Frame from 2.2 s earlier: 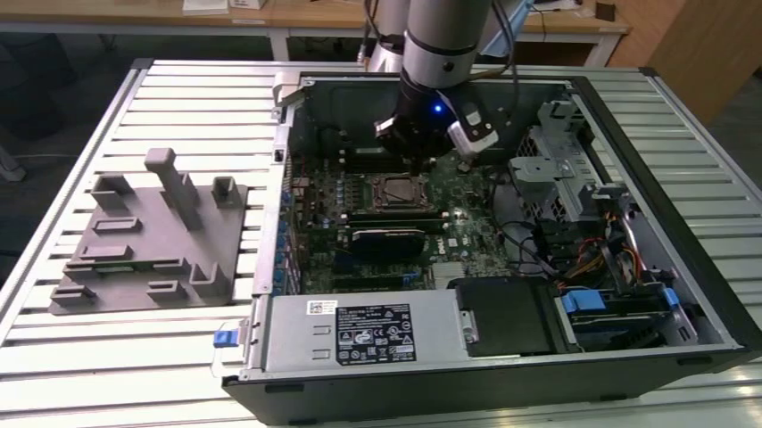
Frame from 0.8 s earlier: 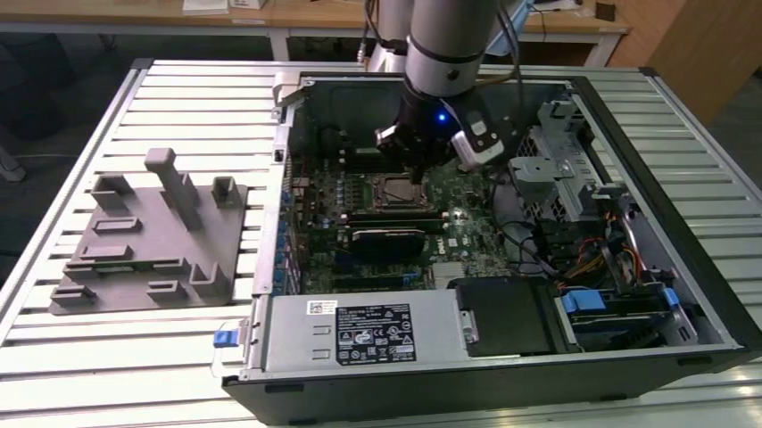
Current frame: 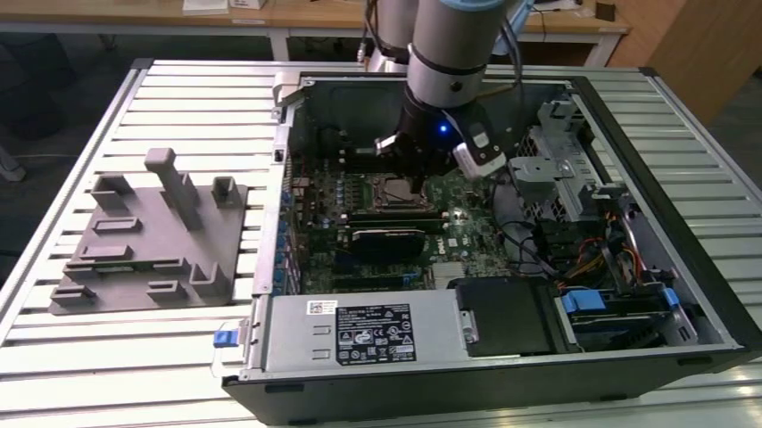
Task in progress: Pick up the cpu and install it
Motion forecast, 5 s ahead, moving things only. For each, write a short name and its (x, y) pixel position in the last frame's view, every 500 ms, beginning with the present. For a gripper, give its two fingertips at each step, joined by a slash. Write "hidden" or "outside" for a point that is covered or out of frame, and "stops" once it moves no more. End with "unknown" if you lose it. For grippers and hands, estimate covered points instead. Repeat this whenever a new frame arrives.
gripper: (414, 194)/(413, 194) (408, 201)/(408, 201) (394, 203)/(394, 203) (389, 206)/(389, 206) (389, 208)/(388, 208) (386, 206)/(385, 206) (383, 208)/(382, 208) stops

